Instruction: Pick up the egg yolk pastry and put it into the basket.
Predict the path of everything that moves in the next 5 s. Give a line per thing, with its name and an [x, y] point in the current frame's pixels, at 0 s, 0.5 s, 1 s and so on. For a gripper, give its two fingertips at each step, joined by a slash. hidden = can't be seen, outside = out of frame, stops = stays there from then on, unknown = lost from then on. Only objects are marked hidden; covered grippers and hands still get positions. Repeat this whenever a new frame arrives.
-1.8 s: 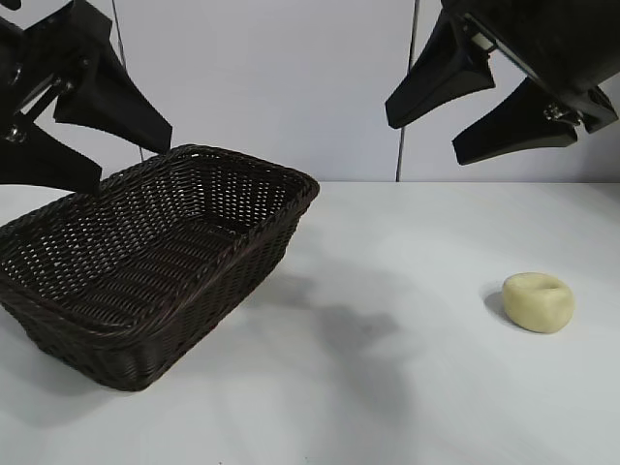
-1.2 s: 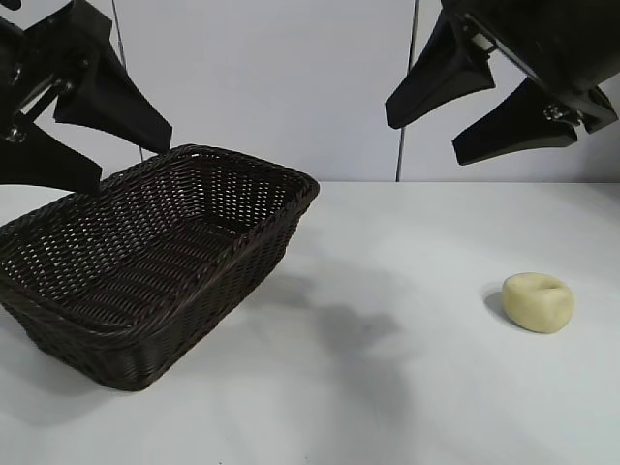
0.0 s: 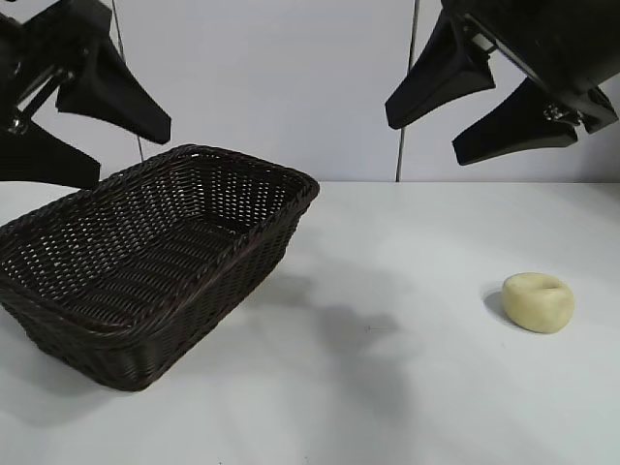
dark brown wicker basket: [153, 264] [153, 264] [153, 264] [153, 264] [160, 264] [167, 264] [174, 264] [190, 253] [206, 241] [219, 243] [220, 269]
left gripper: [168, 137]/[98, 181] [102, 138]/[9, 204] [39, 156]/[0, 213] [45, 228]/[0, 261] [50, 252]/[13, 283] [54, 274]/[28, 303] [58, 297]/[42, 324] [69, 269]/[51, 285] [80, 237]/[60, 241] [95, 225]/[73, 222] [107, 247]/[85, 244]

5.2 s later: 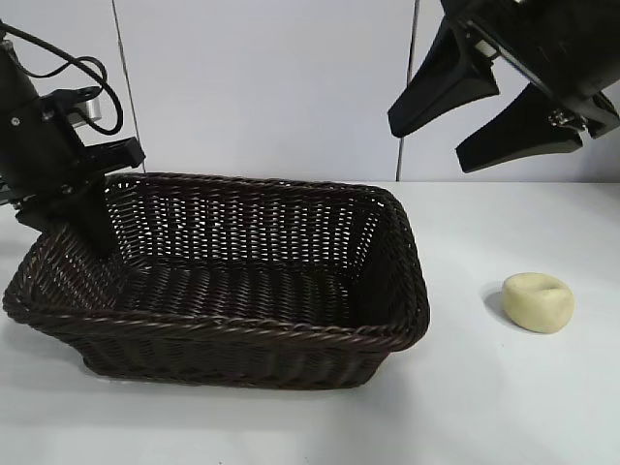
left gripper: [110, 257]/[87, 254] [137, 242]/[60, 249] [82, 202]/[22, 217] outside outside outside outside outside outside outside outside
right gripper: [392, 129]/[460, 163] [392, 129]/[460, 163] [392, 129]/[460, 163] [392, 130]/[460, 164] [392, 131]/[460, 165] [391, 133]/[459, 167] [391, 134]/[459, 168] [391, 135]/[459, 169] [393, 130]/[462, 167] [427, 118]/[499, 156] [518, 150]/[591, 179]

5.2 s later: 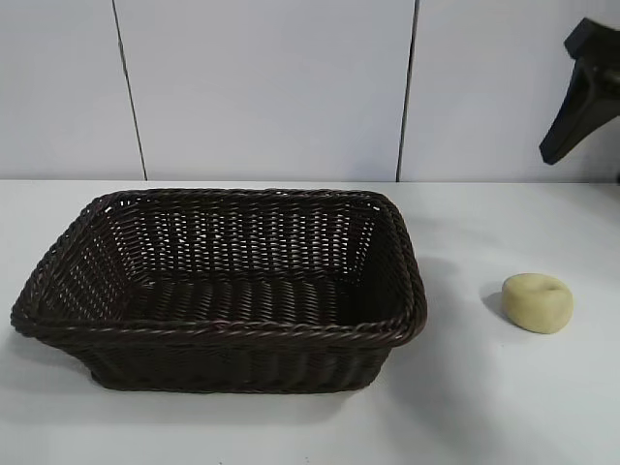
pale yellow egg yolk pastry: [538, 302] [538, 302] [538, 301] [548, 235] [543, 167] [419, 163] [245, 178] [224, 240] [227, 295] [229, 312] [229, 312]
right gripper: [547, 161]/[618, 186] [512, 268]/[584, 295] [525, 292]/[572, 302] [545, 234]/[574, 230] [539, 166]/[567, 160] [415, 163]/[445, 157] [242, 181]/[272, 174] [216, 229]/[257, 230] [210, 255]/[268, 275] [227, 233]/[299, 246] [292, 199]/[370, 201]

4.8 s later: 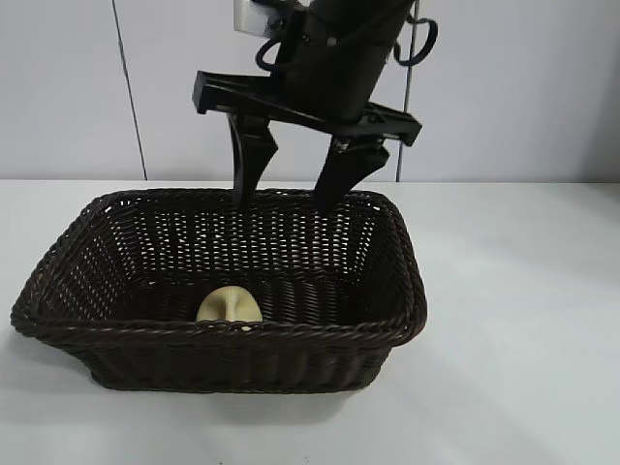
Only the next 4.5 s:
right gripper: [241, 210]/[321, 213] [346, 187]/[423, 188] [495, 166]/[569, 161] [561, 167]/[606, 164] [597, 171]/[618, 168] outside outside outside outside outside

